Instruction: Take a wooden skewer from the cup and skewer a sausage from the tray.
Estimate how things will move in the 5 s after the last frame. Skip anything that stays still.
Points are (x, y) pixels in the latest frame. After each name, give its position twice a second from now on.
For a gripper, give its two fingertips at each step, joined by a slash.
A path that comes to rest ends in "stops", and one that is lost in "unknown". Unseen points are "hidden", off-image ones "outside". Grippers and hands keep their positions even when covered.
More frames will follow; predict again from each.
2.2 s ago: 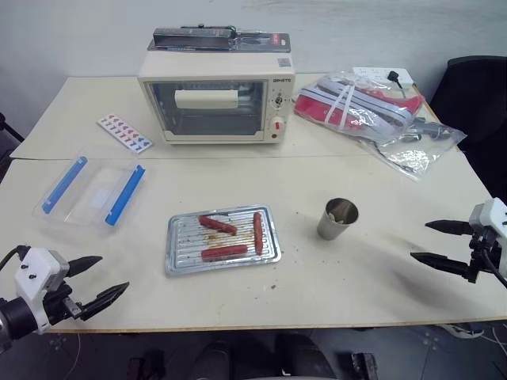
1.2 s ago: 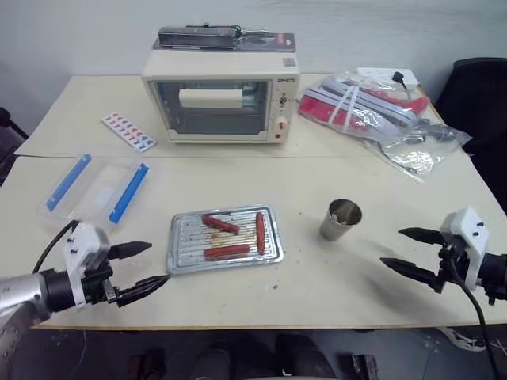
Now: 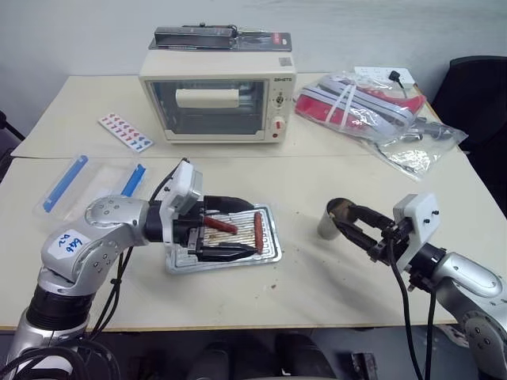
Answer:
wooden skewer: (335, 219) (340, 214) (345, 207) (341, 168) (320, 151) (307, 158) (307, 160) (310, 155) (312, 149) stops
left gripper: (255, 207)/(258, 251) (255, 203)/(259, 247) (254, 199)/(259, 242) (254, 182)/(265, 222) (260, 162)/(275, 196) (275, 149)/(287, 170) (287, 158)/(292, 170) (289, 157)/(296, 167) (290, 156)/(300, 164) (296, 150)/(303, 162) (300, 149)/(304, 158)
right gripper: (348, 207)/(333, 220) (352, 201)/(343, 210) (358, 194)/(355, 198) (364, 150)/(362, 155) (349, 130)/(347, 135) (335, 139)/(333, 144) (335, 142)/(333, 146) (336, 135)/(334, 140) (337, 128)/(335, 133) (333, 130)/(330, 134) (332, 131)/(329, 136)

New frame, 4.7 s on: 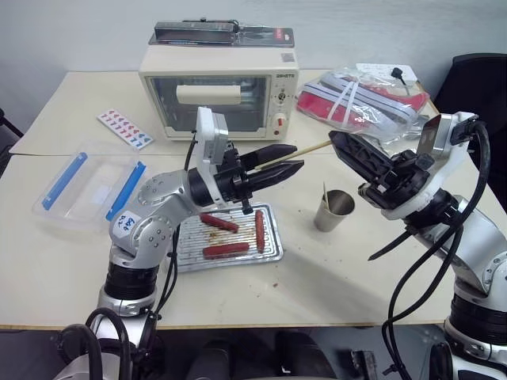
wooden skewer: (310, 150) (309, 148) (242, 180) (191, 195) (168, 202) (165, 201) (163, 196) (163, 193) (164, 192) (169, 191) (184, 192)
red sausage: (259, 231) (259, 231) (259, 231) (259, 231) (259, 231) (256, 232) (255, 232) (258, 231) (259, 230) (263, 225) (281, 200)
left gripper: (298, 148)/(305, 162) (301, 150)/(303, 155) (247, 177)/(250, 182) (197, 190)/(199, 196) (173, 197)/(176, 202) (171, 196)/(173, 202) (170, 192)/(172, 198) (170, 189)/(172, 194) (170, 188)/(173, 193) (175, 186)/(177, 192) (187, 189)/(189, 195)
right gripper: (331, 131)/(329, 135) (332, 131)/(329, 136) (338, 161)/(327, 168) (302, 199)/(285, 212) (270, 216)/(253, 235) (257, 222)/(244, 238) (258, 226)/(248, 237) (260, 227)/(252, 235) (262, 228)/(254, 236) (265, 222)/(258, 229) (279, 193)/(272, 203)

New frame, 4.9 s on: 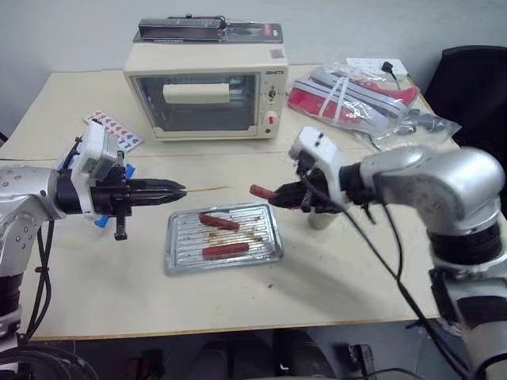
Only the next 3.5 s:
wooden skewer: (181, 191) (193, 198) (205, 200) (218, 202) (224, 206) (207, 200) (124, 188) (48, 188)
red sausage: (277, 199) (298, 204) (296, 207) (295, 209) (287, 213) (261, 196) (166, 165) (79, 154)
left gripper: (185, 188)/(187, 193) (195, 195)/(195, 201) (208, 196)/(208, 203) (222, 198)/(222, 205) (227, 203)/(227, 210) (211, 197)/(212, 203) (124, 187)/(129, 192) (44, 188)/(52, 191)
right gripper: (275, 192)/(268, 201) (295, 197)/(291, 210) (293, 199)/(289, 212) (292, 201)/(288, 215) (285, 192)/(282, 209) (284, 158)/(280, 182) (278, 123)/(272, 156) (267, 116)/(261, 154)

